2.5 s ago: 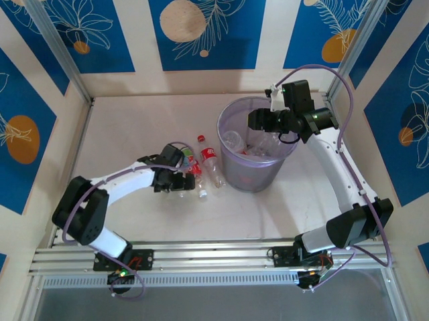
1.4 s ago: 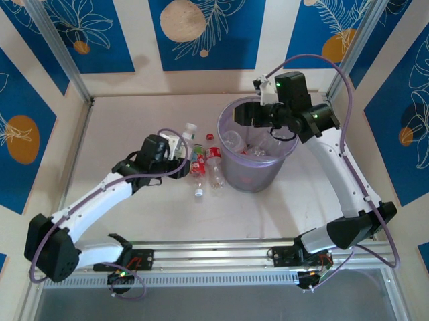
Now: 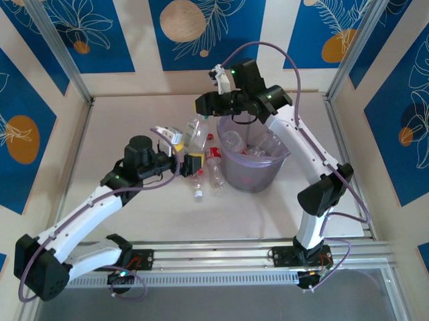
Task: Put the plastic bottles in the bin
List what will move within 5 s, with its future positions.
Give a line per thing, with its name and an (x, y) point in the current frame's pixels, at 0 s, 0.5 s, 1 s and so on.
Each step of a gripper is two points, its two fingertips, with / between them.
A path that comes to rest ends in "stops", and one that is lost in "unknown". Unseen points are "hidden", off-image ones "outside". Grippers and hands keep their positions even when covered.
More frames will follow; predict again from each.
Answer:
clear bottle with white cap and pale label: (197, 131) (248, 101) (269, 108) (258, 123) (246, 129) (247, 136) (252, 142) stops
bottle with red and green cartoon label: (197, 171) (196, 170) (195, 169) (196, 168) (197, 167) (196, 166) (192, 166) (190, 161) (190, 139) (192, 133) (188, 134)
robot's left gripper: (185, 145)/(203, 156) (178, 155)/(198, 162) (172, 173)/(193, 174) (176, 175)/(197, 175) (178, 172)/(198, 173) (178, 171)/(199, 172) (177, 174)/(194, 176) (179, 172)/(190, 173) (179, 151)/(190, 153) stops
robot's right gripper: (196, 108)/(203, 107) (242, 68)/(251, 68) (274, 90)/(284, 90) (259, 101)/(268, 102) (249, 104)/(257, 105) (243, 112)/(256, 114) (251, 103)/(266, 103) (253, 107)/(268, 107) (231, 107)/(248, 106) (192, 110)/(209, 108) (192, 108)/(203, 108)

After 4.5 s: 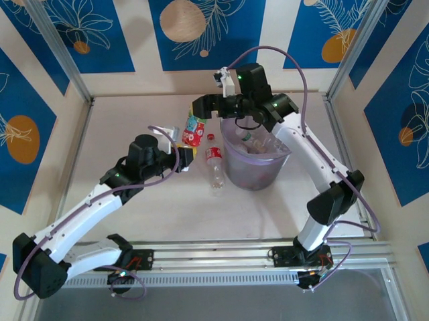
bottle with red and green cartoon label: (192, 133) (188, 134) (180, 168) (157, 199) (148, 212) (152, 218) (155, 220) (162, 209) (176, 167) (189, 148) (189, 141)
clear bottle with red cap and red label: (214, 161) (214, 161) (213, 160) (201, 161) (187, 162) (176, 162) (170, 162) (171, 161) (176, 160) stops
robot's left gripper: (184, 148)/(193, 150) (181, 148)/(190, 150) (178, 143)/(199, 149) (170, 149)/(193, 153) (142, 183)/(166, 177) (151, 205)/(175, 206) (147, 218)/(169, 219) (157, 206)/(171, 206) (176, 159)/(189, 162) (189, 139)/(200, 144) (188, 133)/(201, 138)
robot's right gripper: (192, 110)/(210, 108) (192, 108)/(203, 108) (192, 108)/(198, 108) (205, 84)/(212, 83) (223, 100)/(234, 99) (227, 99)/(239, 99) (230, 99)/(241, 99) (231, 100)/(243, 100) (204, 116)/(219, 114) (187, 128)/(202, 126) (186, 128)/(195, 127)

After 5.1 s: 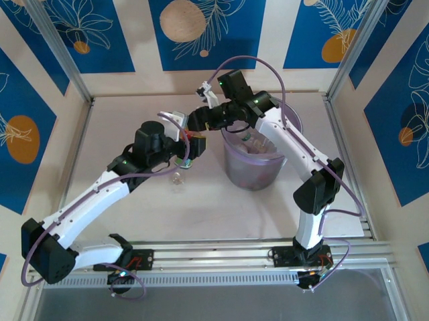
bottle with red and green cartoon label: (188, 140) (194, 112) (245, 88) (262, 107) (257, 118) (251, 127) (253, 130) (253, 132) stops
clear bottle with red cap and red label: (178, 159) (174, 159) (174, 159) (174, 158) (176, 158) (175, 158) (176, 158) (176, 158) (175, 158) (176, 153) (179, 141)
robot's left gripper: (185, 130)/(204, 138) (175, 136)/(197, 147) (163, 152)/(187, 154) (159, 160)/(183, 160) (160, 163)/(184, 164) (161, 164)/(184, 166) (159, 165)/(183, 168) (159, 167)/(183, 169) (161, 169)/(183, 172) (167, 171)/(178, 172) (172, 155)/(181, 156)
robot's right gripper: (187, 127)/(195, 126) (194, 96)/(203, 95) (258, 72)/(268, 73) (267, 92)/(276, 95) (258, 108)/(266, 111) (252, 115)/(265, 119) (267, 103)/(280, 104) (262, 122)/(273, 123) (259, 115)/(273, 117) (260, 112)/(276, 114) (250, 111)/(266, 111)

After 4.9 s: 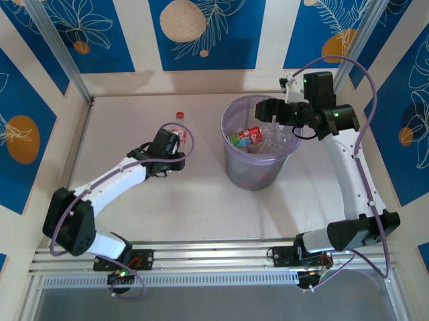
clear bottle with red cap and red label: (178, 142) (185, 134) (193, 126) (192, 125) (197, 116) (210, 93) (258, 93) (268, 118) (263, 129) (259, 134) (258, 135)
robot's left gripper: (170, 159)/(180, 160) (183, 147)/(190, 149) (185, 146)/(192, 149) (184, 146)/(190, 149) (177, 147)/(196, 155) (179, 148)/(198, 155) (195, 138)/(212, 142) (203, 129)/(219, 129) (208, 128)/(228, 130) (209, 126)/(229, 129) (210, 125)/(230, 128)
robot's right gripper: (256, 112)/(272, 113) (215, 104)/(233, 102) (189, 104)/(208, 102) (186, 113)/(196, 111) (186, 110)/(195, 109) (202, 79)/(212, 78) (267, 67)/(279, 68) (272, 104)/(282, 108) (262, 118)/(272, 122) (258, 117)/(275, 123) (270, 110)/(283, 112)

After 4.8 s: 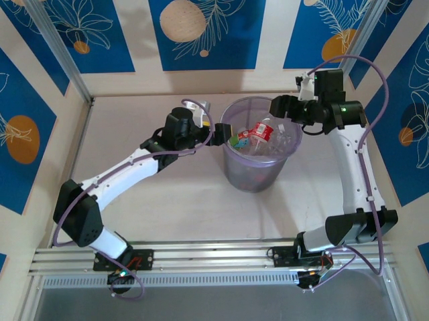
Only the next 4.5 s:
clear bottle with white cap and pale label: (253, 148) (253, 148) (251, 148) (250, 148) (245, 148) (230, 148) (214, 148) (202, 148) stops
bottle with red and green cartoon label: (252, 136) (252, 135) (251, 135) (249, 135) (245, 135) (228, 135) (212, 135) (198, 135) stops
clear bottle with red cap and red label: (259, 136) (256, 134) (255, 134) (253, 134) (249, 134) (234, 133) (218, 133) (206, 133) stops
translucent purple bin: (259, 143) (259, 143) (257, 143) (255, 143) (251, 143) (235, 143) (219, 143) (206, 142) stops
robot's left gripper: (210, 125)/(230, 128) (210, 125)/(231, 128) (210, 123)/(231, 126) (213, 123)/(230, 125) (214, 122)/(229, 124) (184, 121)/(201, 122) (164, 123)/(187, 122) (120, 120)/(147, 117) (110, 162)/(134, 156) (117, 157)/(141, 154)
robot's right gripper: (273, 109)/(289, 112) (260, 118)/(272, 119) (296, 107)/(310, 110) (297, 130)/(302, 132) (286, 128)/(287, 129) (254, 122)/(255, 123) (235, 116)/(244, 118) (270, 107)/(291, 113) (277, 146)/(299, 152) (273, 158)/(295, 159)

